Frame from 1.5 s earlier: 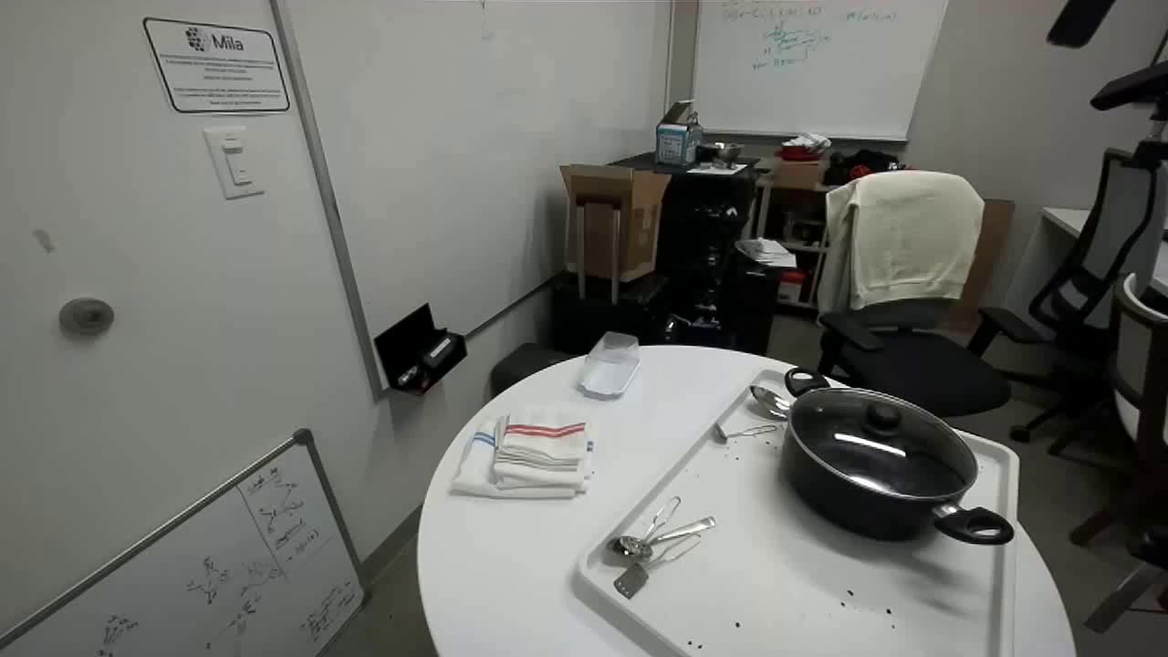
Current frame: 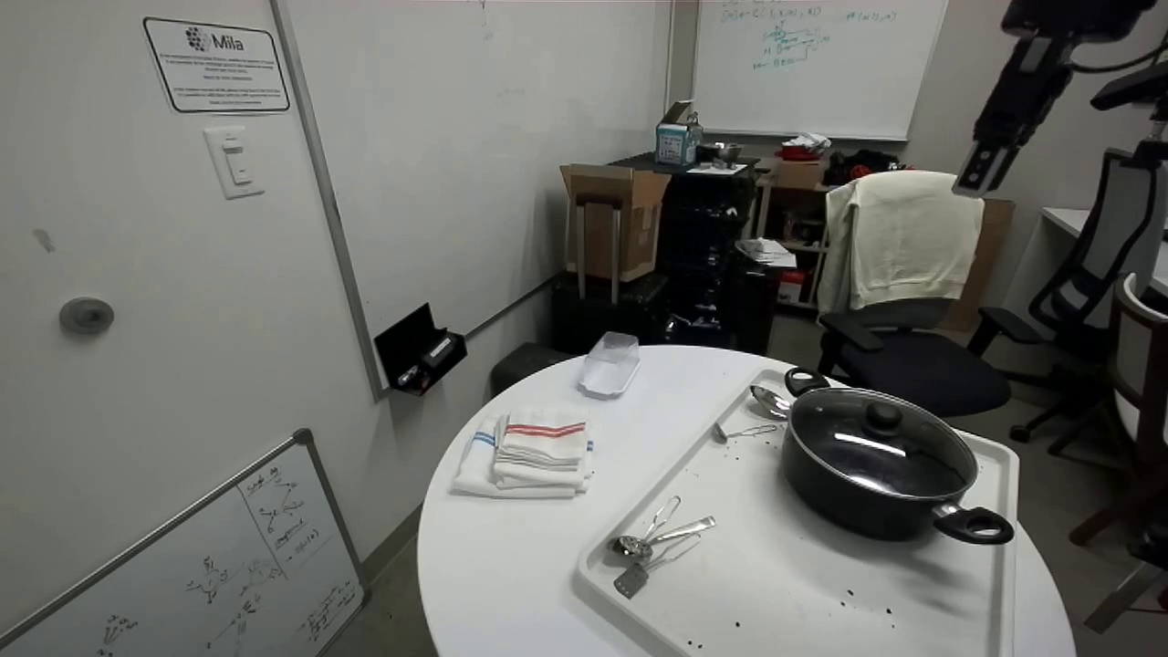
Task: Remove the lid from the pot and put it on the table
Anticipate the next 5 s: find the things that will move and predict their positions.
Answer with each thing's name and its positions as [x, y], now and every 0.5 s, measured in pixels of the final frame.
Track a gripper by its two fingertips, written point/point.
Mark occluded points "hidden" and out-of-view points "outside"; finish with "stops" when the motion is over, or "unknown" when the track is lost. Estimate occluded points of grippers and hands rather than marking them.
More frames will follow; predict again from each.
glass pot lid with black knob: [883, 442] [883, 442] [883, 442] [883, 442] [883, 442] [883, 442] [883, 442] [883, 442] [880, 441] [875, 422] [868, 401]
gripper: [979, 187]/[962, 196] [948, 264]/[911, 278] [943, 314]/[897, 330] [957, 353]/[906, 369] [959, 381]/[906, 396] [929, 392]/[877, 406] [908, 405]/[856, 417] [906, 412]/[858, 423] [892, 414]/[864, 420] [890, 402]/[862, 408] [884, 371]/[857, 377]

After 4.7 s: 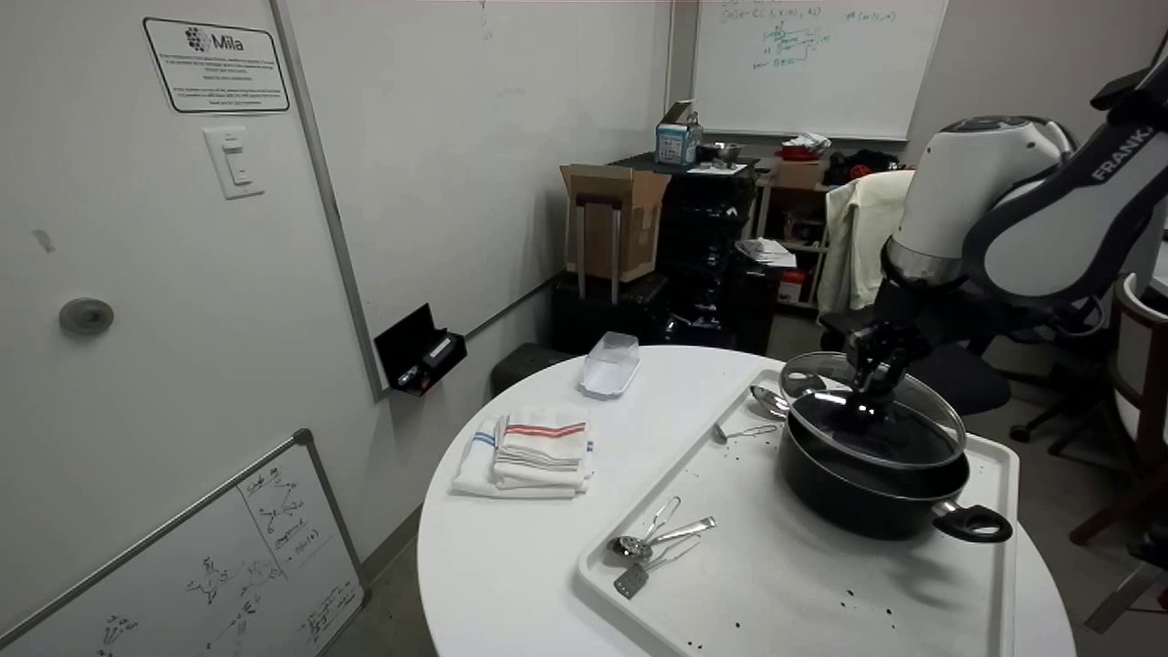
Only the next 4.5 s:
glass pot lid with black knob: [872, 409] [862, 407] [846, 439] [831, 489] [818, 541] [815, 583] [819, 607] [821, 617] stops
gripper: [888, 383]/[860, 388] [879, 372]/[853, 380] [856, 398]/[834, 414] [839, 443]/[821, 467] [822, 491]/[807, 520] [812, 538]/[798, 570] [823, 575]/[809, 607] [826, 581]/[811, 611] [831, 573]/[812, 614] [833, 557]/[809, 616]

